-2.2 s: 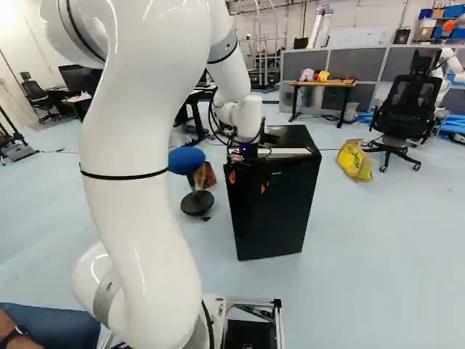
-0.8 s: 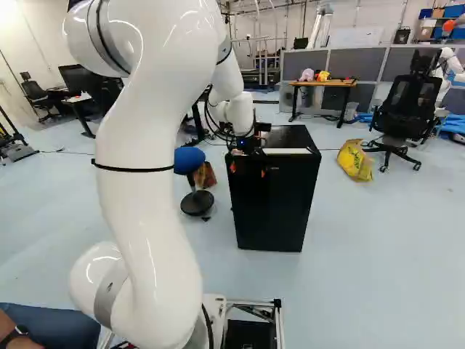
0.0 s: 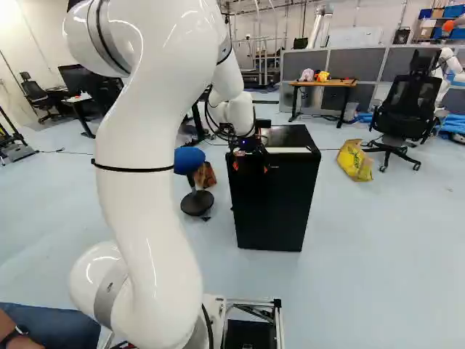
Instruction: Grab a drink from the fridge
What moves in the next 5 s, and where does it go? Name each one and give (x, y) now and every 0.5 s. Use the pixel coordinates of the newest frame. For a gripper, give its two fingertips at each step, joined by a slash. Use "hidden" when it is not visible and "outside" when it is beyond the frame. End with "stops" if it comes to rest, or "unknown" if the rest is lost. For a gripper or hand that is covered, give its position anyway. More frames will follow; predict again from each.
robot gripper: (237, 169)/(265, 172) (237, 170)/(266, 173) (235, 175)/(265, 178) (236, 172)/(265, 175) (237, 164)/(265, 167) (237, 148)/(265, 150) (239, 132)/(267, 134) (241, 128)/(267, 130) (242, 126)/(267, 129) (242, 129)/(267, 131) (242, 130)/(267, 132)

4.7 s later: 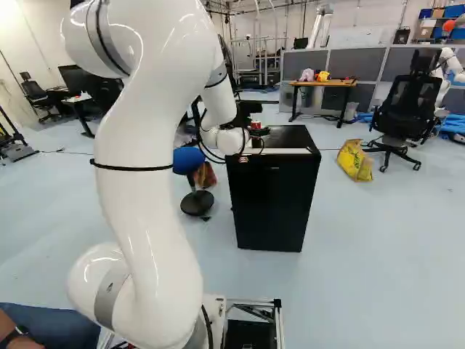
robot gripper: (242, 130)/(267, 132) (243, 130)/(267, 132) (246, 129)/(270, 131) (247, 127)/(270, 130) (248, 127)/(271, 129) (248, 130)/(270, 131) (250, 128)/(267, 130) (251, 126)/(264, 127) (251, 124)/(262, 126) (250, 123)/(261, 124) (247, 122)/(259, 123)

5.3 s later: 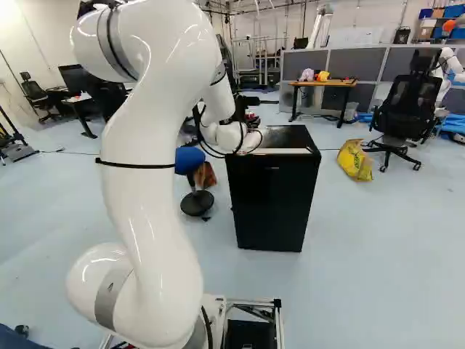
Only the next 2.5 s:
red soda can: (250, 122) (241, 126) (230, 135) (220, 147) (213, 160) (210, 167)
robot gripper: (244, 122)/(256, 123) (235, 125)/(248, 127) (223, 135)/(238, 136) (213, 147)/(228, 148) (205, 160)/(221, 161) (202, 167)/(219, 168)

